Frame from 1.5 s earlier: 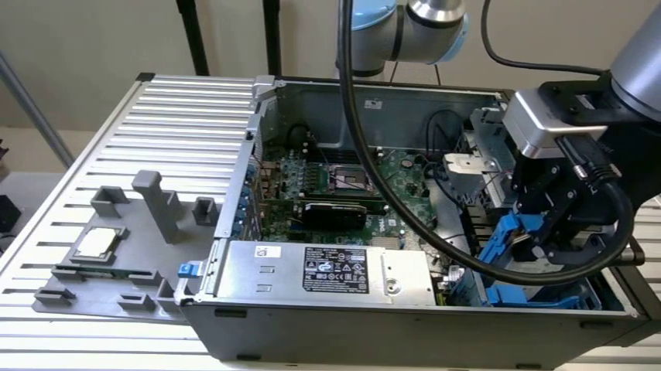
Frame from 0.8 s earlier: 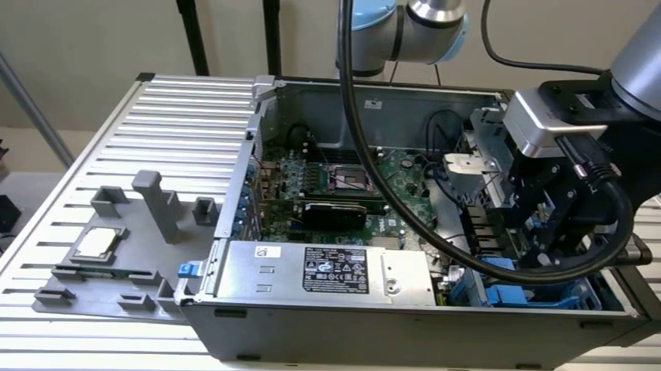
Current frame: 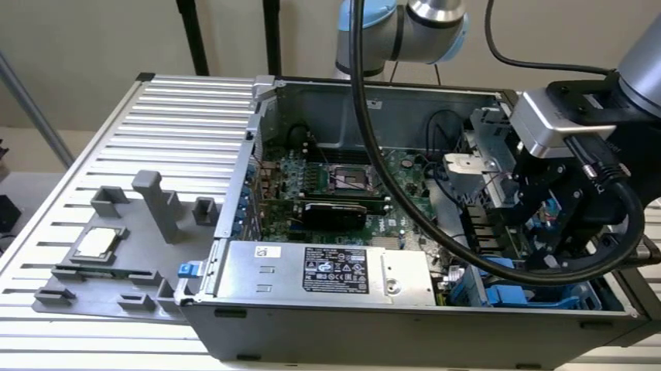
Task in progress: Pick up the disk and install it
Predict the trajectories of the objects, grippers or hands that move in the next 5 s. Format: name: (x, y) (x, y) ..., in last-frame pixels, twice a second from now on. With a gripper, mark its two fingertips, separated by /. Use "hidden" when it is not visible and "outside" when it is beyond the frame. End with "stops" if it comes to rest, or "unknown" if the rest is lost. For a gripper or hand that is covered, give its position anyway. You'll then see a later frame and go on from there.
gripper: (517, 201)/(557, 275) (529, 242)/(529, 242) (529, 242)/(529, 242) (529, 242)/(529, 242) (529, 242)/(529, 242) (529, 242)/(529, 242) (531, 240)/(531, 240) (541, 232)/(541, 232) (560, 228)/(560, 228) (580, 226)/(580, 226) (576, 223)/(576, 223)

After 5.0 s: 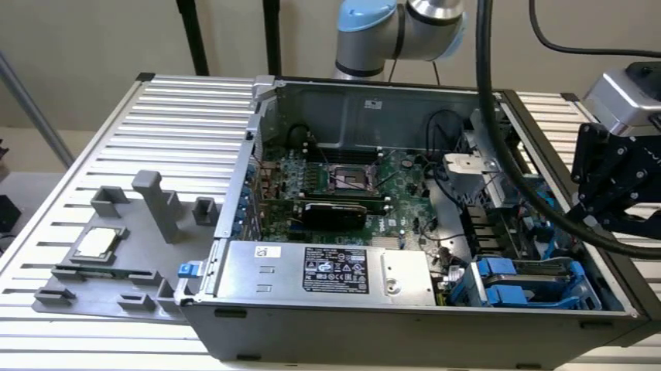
gripper: (576, 223)/(576, 223) (570, 225)/(570, 225) (566, 230)/(566, 230) (556, 234)/(556, 234) (537, 194)/(576, 259) (529, 194)/(566, 259) (530, 200)/(568, 267) (538, 210)/(579, 281) (552, 217)/(595, 290) (558, 218)/(603, 291) (559, 216)/(603, 289)

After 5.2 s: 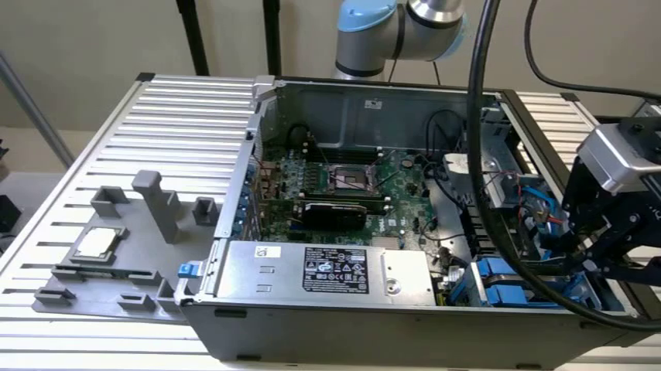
gripper: (559, 216)/(604, 289) (560, 215)/(605, 288) (561, 213)/(606, 287) (561, 213)/(606, 286) (574, 253)/(574, 253) (573, 252)/(573, 252) (572, 250)/(572, 250) (566, 249)/(566, 249) (555, 249)/(555, 249) stops

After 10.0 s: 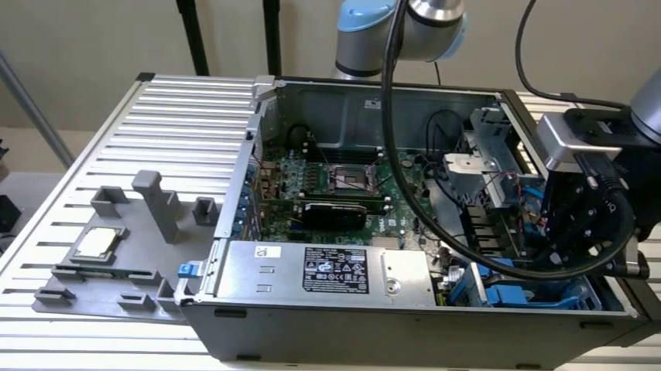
gripper: (547, 259)/(547, 259) (548, 260)/(548, 260) (547, 260)/(547, 260) (552, 254)/(552, 254) (563, 243)/(563, 243) (575, 230)/(575, 230) (573, 226)/(573, 226) (561, 227)/(561, 227) stops

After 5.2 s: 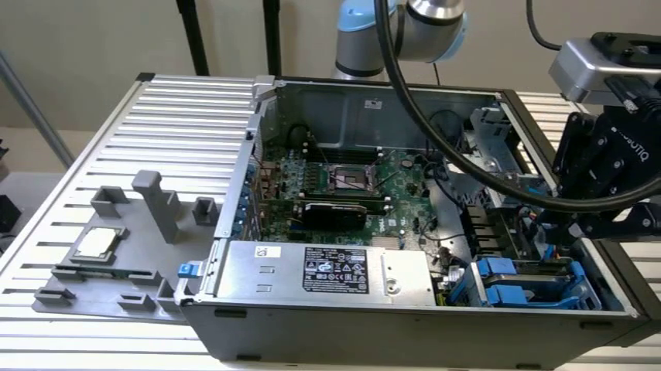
gripper: (551, 187)/(587, 258) (548, 188)/(583, 258) (546, 187)/(580, 255) (546, 192)/(581, 259) (544, 193)/(580, 258) (545, 194)/(582, 257) (555, 232)/(555, 232) (555, 233)/(555, 233) (549, 233)/(549, 233) (542, 233)/(542, 233) (541, 238)/(541, 238)

